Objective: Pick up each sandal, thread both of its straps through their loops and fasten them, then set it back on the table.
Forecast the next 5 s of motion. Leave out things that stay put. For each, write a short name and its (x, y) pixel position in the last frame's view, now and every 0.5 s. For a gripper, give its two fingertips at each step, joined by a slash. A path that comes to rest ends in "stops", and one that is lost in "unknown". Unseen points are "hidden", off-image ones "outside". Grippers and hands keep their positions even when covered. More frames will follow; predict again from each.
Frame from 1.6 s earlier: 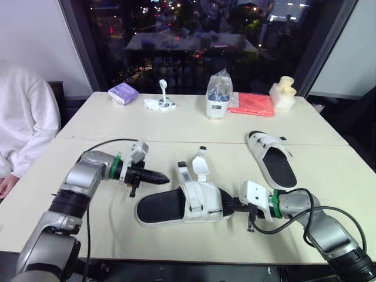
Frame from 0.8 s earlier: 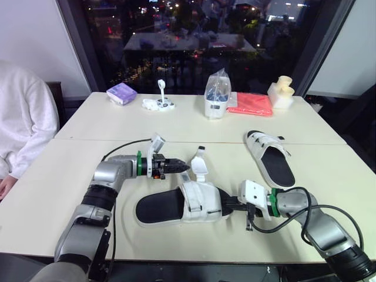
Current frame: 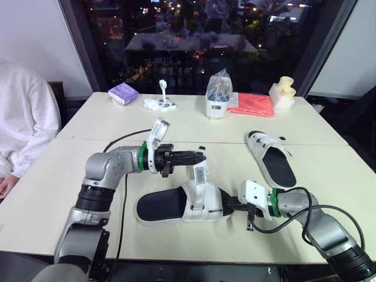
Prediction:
left gripper: (206, 158)/(204, 155) (200, 165)/(197, 161) (194, 171)/(191, 167) (192, 168)/(185, 161) (190, 162)/(179, 152) (200, 161)/(192, 159) (217, 149)/(213, 150) (217, 137)/(214, 138) (215, 143)/(213, 144) (223, 220)/(225, 218) (225, 206)/(237, 184)

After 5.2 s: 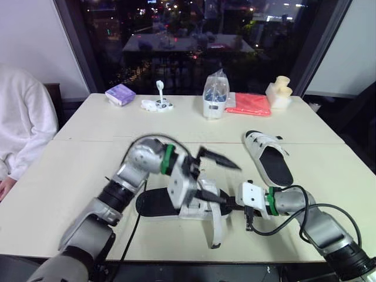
left gripper: (226, 201)/(241, 170) (192, 219)/(189, 197) (219, 236)/(207, 218) (236, 236)/(222, 221) (228, 226)/(225, 223) (220, 189)/(217, 188) (216, 187)/(213, 185) (212, 190)/(210, 188) (212, 192)/(211, 190) (214, 194)/(213, 192) (216, 196)/(215, 194)

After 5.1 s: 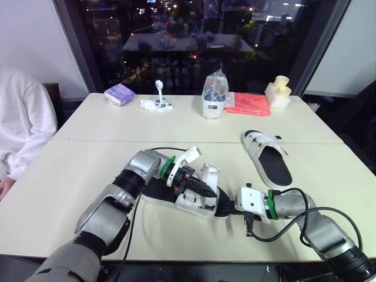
left gripper: (217, 196)/(215, 194) (213, 196)/(212, 194) (210, 199)/(209, 197) (207, 203)/(208, 201) (209, 201)/(209, 200) (207, 199)/(207, 197) stops

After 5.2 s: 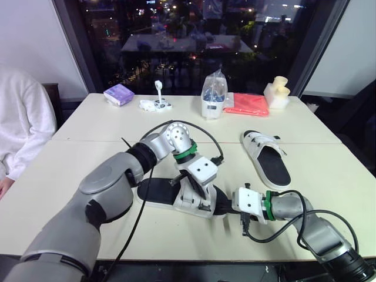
left gripper: (205, 200)/(206, 199) (205, 204)/(210, 184) (211, 200)/(211, 182) (217, 192)/(213, 181) (217, 189)/(215, 185) (219, 190)/(217, 188) (215, 192)/(214, 190) (210, 190)/(209, 188) (211, 187)/(210, 185) (213, 184)/(211, 182) (214, 186)/(213, 185)

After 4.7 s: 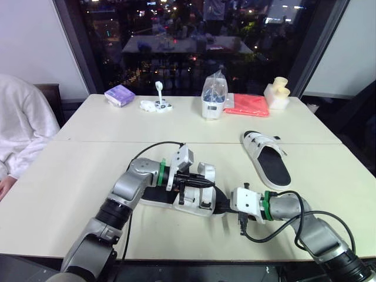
left gripper: (215, 185)/(214, 183) (214, 187)/(213, 186) (213, 186)/(212, 184) (212, 190)/(211, 188) (210, 193)/(210, 191) (208, 198)/(208, 196) (204, 211)/(205, 209) (201, 218)/(204, 205) (201, 217)/(204, 188) (191, 234)/(196, 204) (189, 244)/(193, 214)

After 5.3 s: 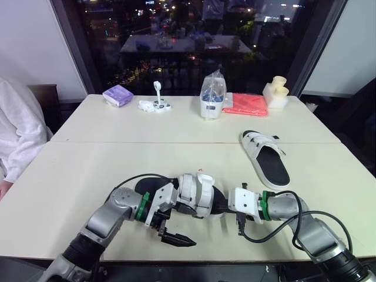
left gripper: (197, 244)/(197, 213) (199, 238)/(196, 209) (201, 233)/(195, 209) (201, 229)/(197, 218) (193, 232)/(193, 228) (198, 220)/(198, 216) (206, 207)/(205, 198) (212, 199)/(207, 183) (214, 182)/(204, 166) (212, 172)/(200, 159) (216, 173)/(206, 160)

